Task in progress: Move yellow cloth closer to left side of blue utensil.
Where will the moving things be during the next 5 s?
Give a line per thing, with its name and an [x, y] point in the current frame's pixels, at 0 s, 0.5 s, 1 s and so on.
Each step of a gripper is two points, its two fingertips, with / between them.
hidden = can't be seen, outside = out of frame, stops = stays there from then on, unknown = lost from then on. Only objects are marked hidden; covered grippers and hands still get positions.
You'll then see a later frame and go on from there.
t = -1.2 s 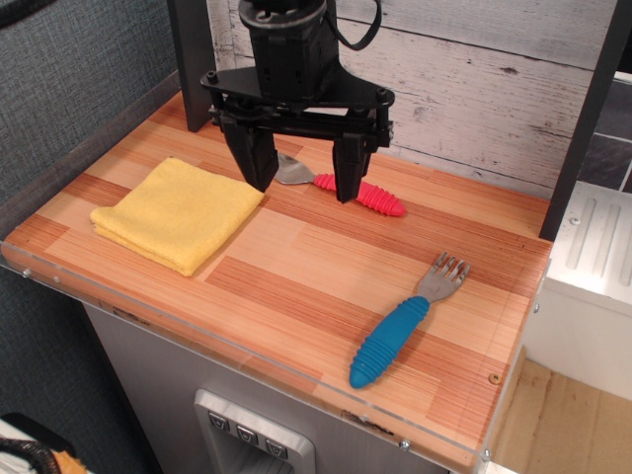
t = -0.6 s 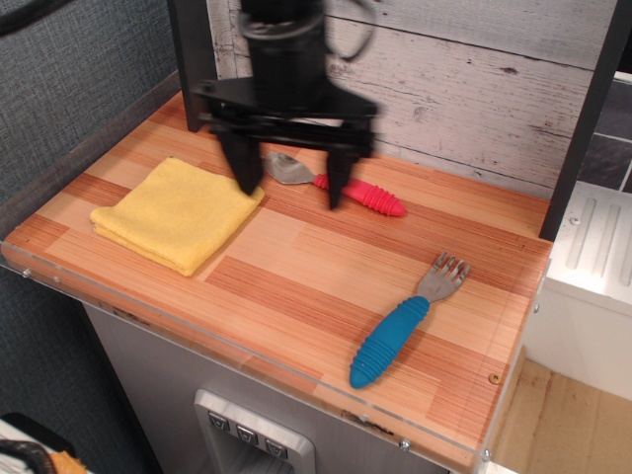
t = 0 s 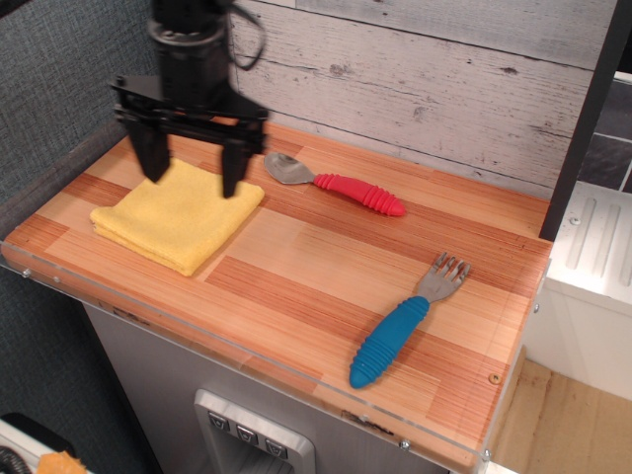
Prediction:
yellow folded cloth: [178, 213] [178, 213] [178, 213] [185, 219] [193, 224] [206, 232] [251, 255] [292, 275] [304, 274] [312, 272] [315, 271]
black robot gripper: [155, 182]/[228, 198] [148, 189]/[174, 195] [153, 204]/[162, 206] [164, 222]/[173, 224] [175, 239]/[185, 241] [191, 256]/[201, 258] [236, 276]/[245, 279] [275, 294]/[285, 297] [286, 292]/[297, 295] [295, 289]/[305, 292] [298, 289]/[308, 292]

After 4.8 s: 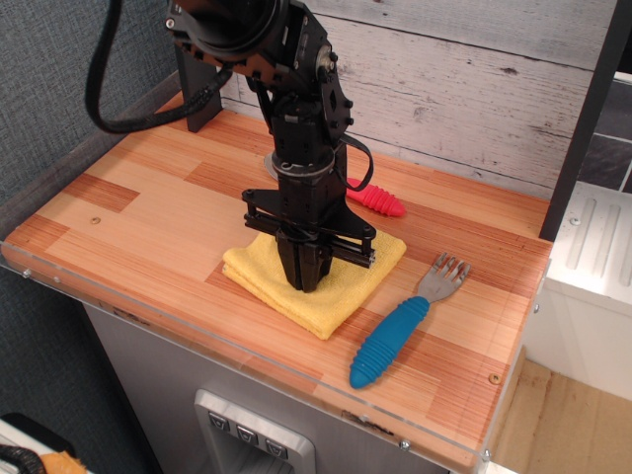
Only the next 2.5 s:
yellow folded cloth: [315, 271] [315, 277] [316, 283] stops
black robot gripper: [298, 288]/[308, 291] [286, 275]/[323, 286] [261, 239]/[330, 261] [201, 199]/[278, 219] [124, 168]/[205, 182] [62, 142]/[147, 153]

